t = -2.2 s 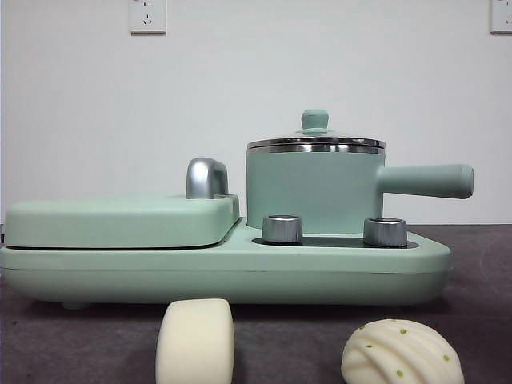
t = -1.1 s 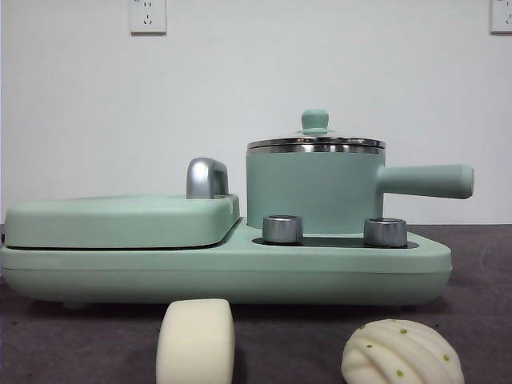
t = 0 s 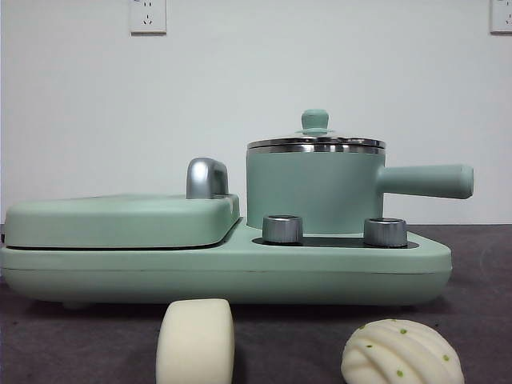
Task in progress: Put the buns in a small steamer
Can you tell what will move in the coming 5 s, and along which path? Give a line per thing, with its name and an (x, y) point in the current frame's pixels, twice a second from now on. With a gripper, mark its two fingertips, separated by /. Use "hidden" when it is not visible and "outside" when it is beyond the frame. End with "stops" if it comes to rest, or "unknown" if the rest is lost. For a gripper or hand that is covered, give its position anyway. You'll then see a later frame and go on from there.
glass lid with green knob: (316, 134) (316, 134) (316, 134) (316, 134) (316, 134) (316, 134) (316, 128) (314, 118) (270, 67) (203, 75) (175, 76)
left gripper: outside (123, 10)/(141, 0) (183, 39)/(215, 0) (241, 85)/(284, 44) (288, 112)/(341, 86) (300, 125)/(342, 110) (302, 118)/(336, 109) (301, 104)/(328, 100) (256, 48)/(284, 46) (192, 59)/(217, 58) (164, 61)/(188, 60)
right gripper: outside outside outside outside outside outside outside outside outside (267, 77)/(380, 135) (169, 222)/(292, 260)

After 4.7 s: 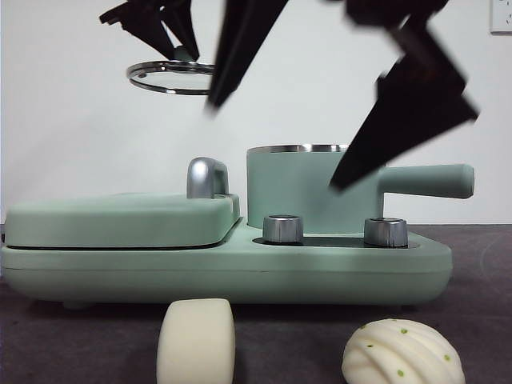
glass lid with green knob: (184, 75) (171, 76) (166, 77) (165, 77) (163, 77) (161, 77) stops
plain white rectangular bun: (195, 345) (195, 345) (197, 345) (189, 281) (216, 148) (266, 76) (297, 129) hidden hidden hidden hidden
left gripper: (173, 60)/(198, 59) (160, 61)/(184, 61) (154, 62)/(179, 62) (154, 62)/(179, 62) (153, 63)/(178, 62) (152, 64)/(176, 62) (151, 64)/(175, 62) stops
right gripper: (210, 112)/(334, 190) (151, 271)/(274, 290) (153, 332)/(236, 328) (163, 259)/(217, 256) (196, 125)/(238, 128) (253, 59)/(283, 65) (285, 119)/(310, 120) (286, 157)/(306, 159) (274, 163)/(315, 169) (262, 140)/(316, 152) (275, 94)/(335, 114)

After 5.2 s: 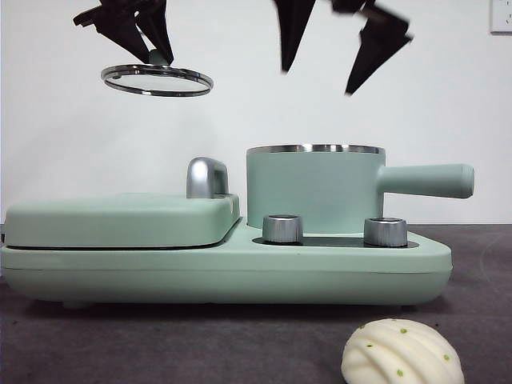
swirled bun with green specks: (402, 359) (402, 359) (402, 359) (402, 359) (402, 359) (397, 359) (366, 281) (343, 138) hidden hidden hidden
right gripper: (285, 73)/(347, 95) (356, 20)/(417, 36) outside (390, 205)/(478, 241) (344, 327)/(442, 319) (367, 368)/(442, 350) (345, 297)/(411, 279) (324, 145)/(379, 140) (324, 103)/(365, 105) (324, 147)/(357, 148) (324, 166)/(355, 167)

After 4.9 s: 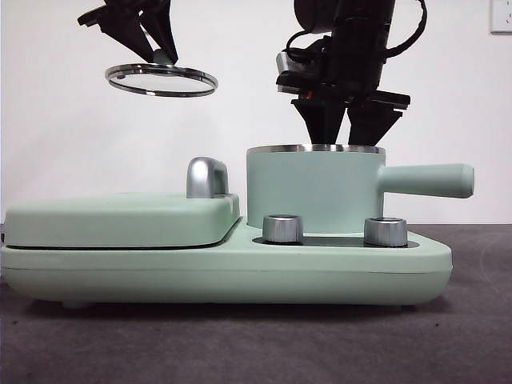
glass lid with green knob: (162, 78) (162, 78) (162, 78) (162, 78) (166, 78) (196, 75) (250, 66) (288, 57) (298, 97) (313, 122) (317, 132)
left gripper: (152, 63)/(176, 62) (152, 63)/(176, 62) (152, 63)/(176, 62) (153, 63)/(177, 62) (156, 63)/(181, 62) (184, 57)/(210, 58) (236, 43)/(265, 45) (273, 30)/(304, 30) (283, 75)/(315, 75) (298, 109)/(327, 106) (302, 123)/(331, 119)
right gripper: (325, 166)/(354, 166) (319, 169)/(359, 170) (313, 157)/(356, 160) (336, 74)/(381, 82) outside outside outside outside outside outside outside

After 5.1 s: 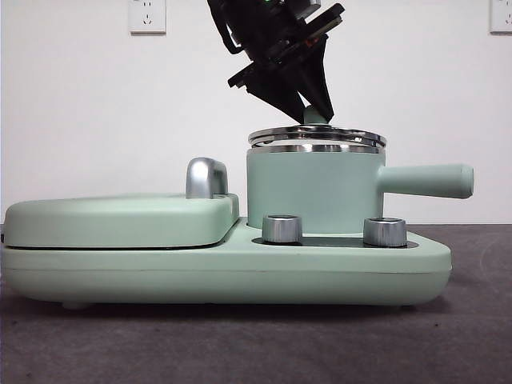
left gripper: (302, 124)/(330, 120) (302, 128)/(329, 123) (267, 77)/(322, 42) outside outside outside outside outside outside outside outside

